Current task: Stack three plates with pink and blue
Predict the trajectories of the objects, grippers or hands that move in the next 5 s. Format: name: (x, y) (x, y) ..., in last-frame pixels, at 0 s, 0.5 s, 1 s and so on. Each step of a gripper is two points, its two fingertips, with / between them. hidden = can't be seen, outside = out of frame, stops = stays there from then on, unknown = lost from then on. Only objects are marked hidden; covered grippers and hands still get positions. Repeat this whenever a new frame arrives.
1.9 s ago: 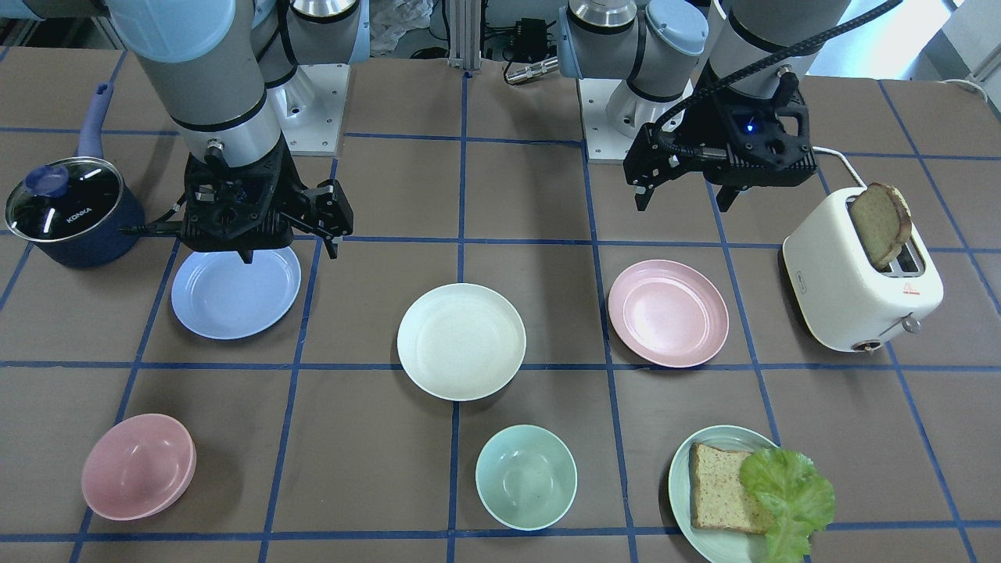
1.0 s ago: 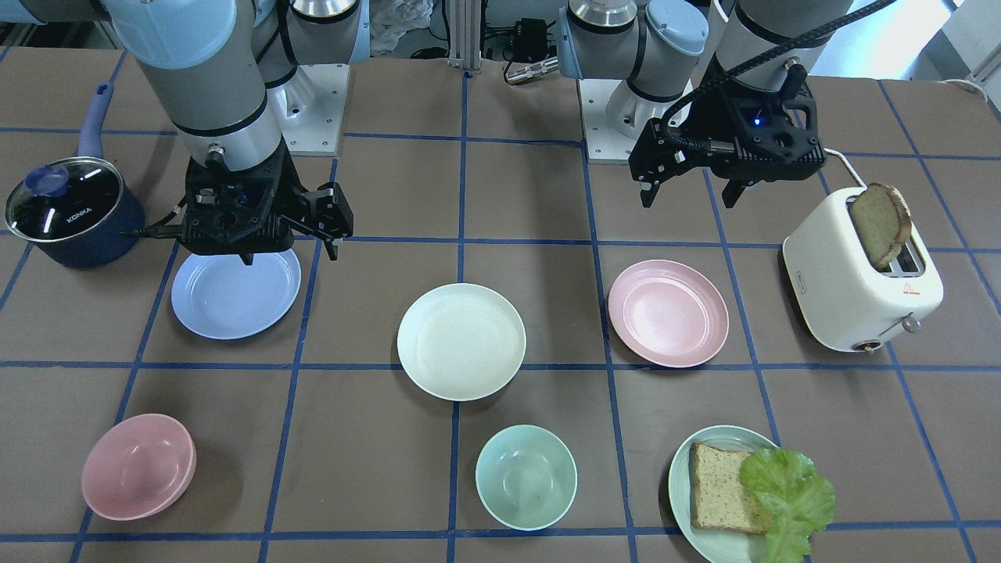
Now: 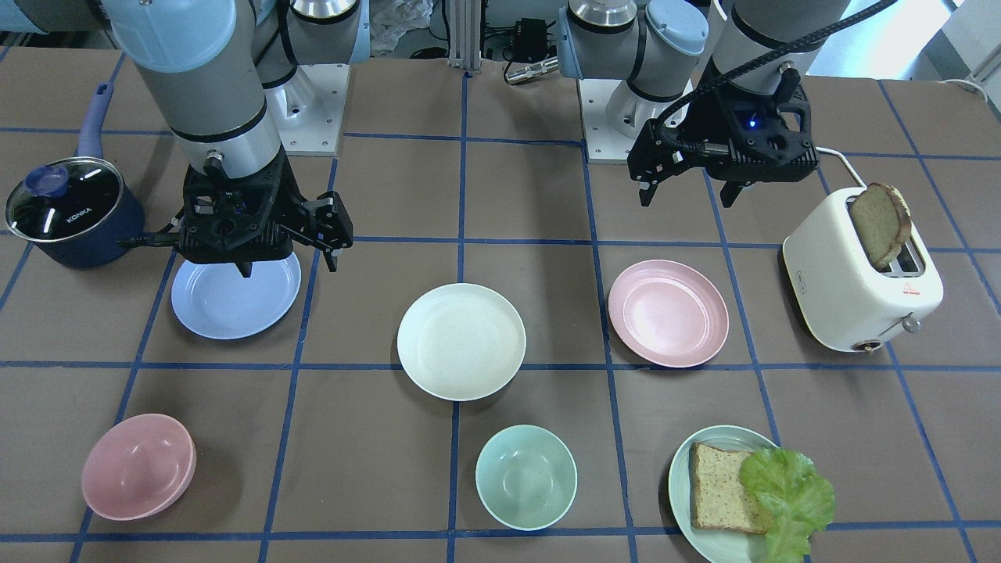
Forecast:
pink plate: (668, 313) (668, 313) (668, 313) (668, 313) (668, 312) (669, 312) (669, 311) (655, 311) (639, 311) (576, 316) (513, 320)
robot's left gripper: (721, 202)/(647, 201) (720, 202)/(646, 201) (719, 208)/(646, 208) (682, 248)/(620, 249) (652, 282)/(599, 283) (635, 299)/(593, 300) (615, 308)/(609, 308) (598, 305)/(594, 305) (564, 303)/(561, 303) (472, 304)/(469, 305) (416, 313)/(412, 314)
robot's right gripper: (331, 266)/(254, 271) (331, 265)/(253, 270) (325, 261)/(246, 265) (315, 245)/(235, 248) (299, 229)/(218, 234) (244, 236)/(161, 242) (183, 245)/(105, 255) (166, 255)/(97, 269) (159, 258)/(97, 273) (167, 262)/(114, 275) (179, 273)/(136, 283)

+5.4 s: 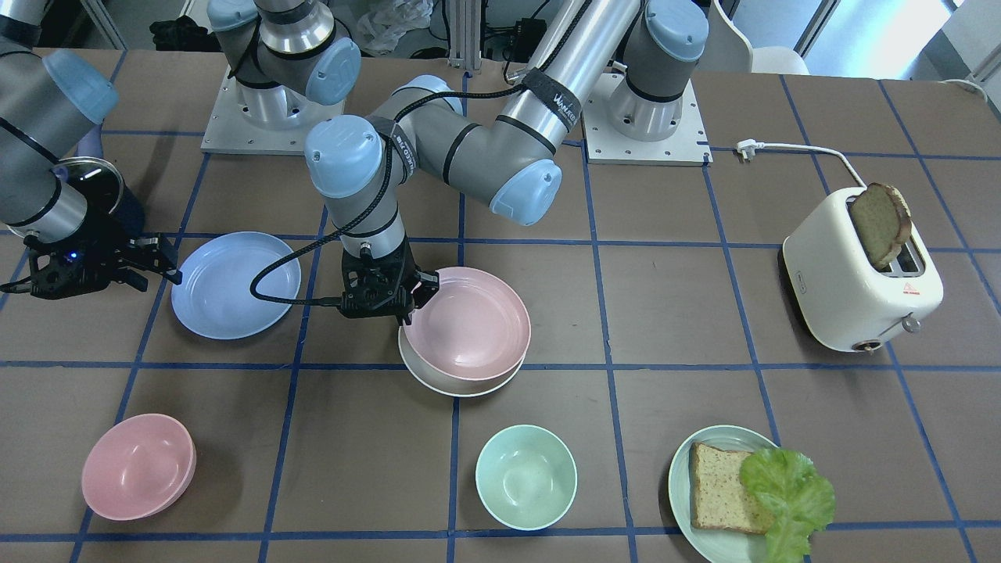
robot's left gripper: (408, 323)/(405, 323) (409, 329)/(404, 330) (422, 329)/(380, 333) (491, 330)/(425, 339) (626, 300)/(553, 310) (671, 223)/(595, 232) (679, 201)/(606, 207) (690, 200)/(615, 205) stops
robot's right gripper: (183, 281)/(149, 288) (180, 300)/(148, 305) (178, 303)/(152, 305) (185, 300)/(157, 303) (190, 296)/(164, 300) (188, 296)/(167, 299) (193, 293)/(173, 296) (191, 293)/(177, 295) (183, 294)/(181, 294) (175, 294)/(173, 294) (178, 280)/(175, 280)

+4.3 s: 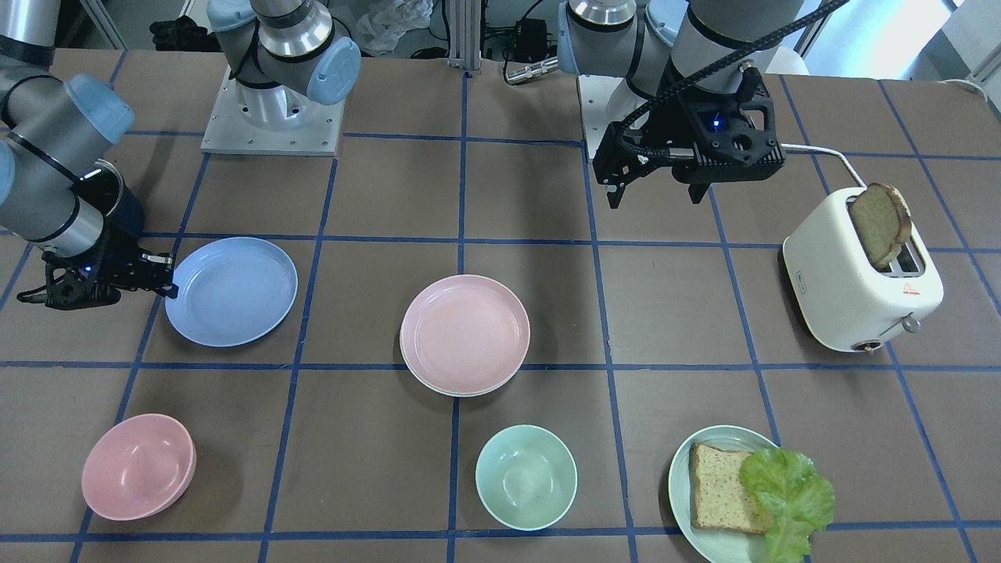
blue plate: (232, 291) (247, 285) (262, 280) (300, 286) (360, 304) (414, 316) (449, 318) (457, 326) (464, 334) stops
robot's right gripper: (179, 295)/(176, 295) (174, 288)/(172, 289) (191, 274)/(189, 274) (237, 277)/(235, 277) (290, 286)/(287, 286) (359, 299)/(357, 298) (395, 296)/(393, 296) (409, 310)/(407, 309) (411, 312)/(409, 311) (426, 320)/(390, 312) (424, 324)/(366, 319)

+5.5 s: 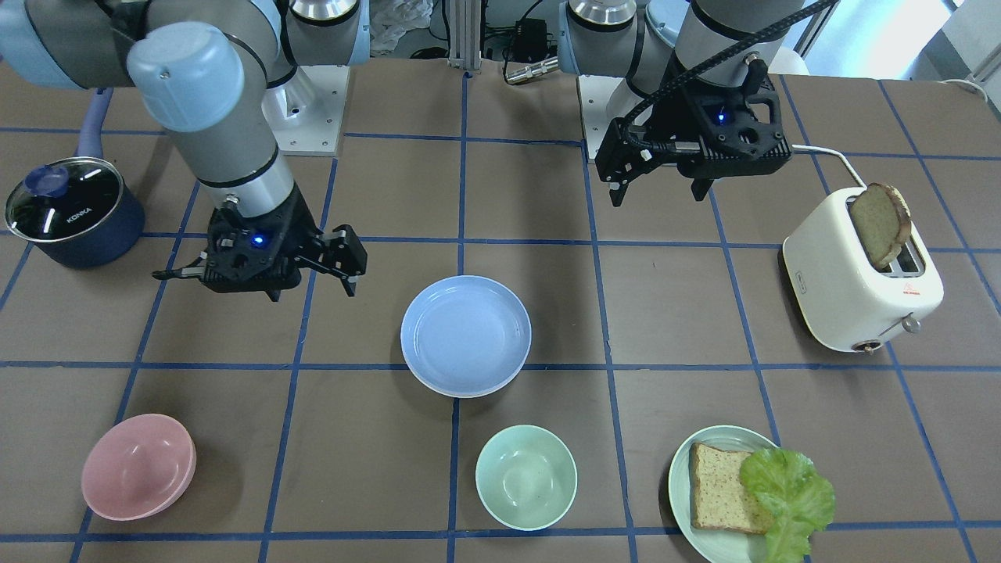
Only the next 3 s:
robot's right gripper: (354, 293)/(286, 297) (266, 236)/(191, 239) (237, 186)/(155, 187) (255, 163)/(172, 167) (281, 166)/(198, 170) (282, 174)/(200, 177) (268, 170)/(184, 172)

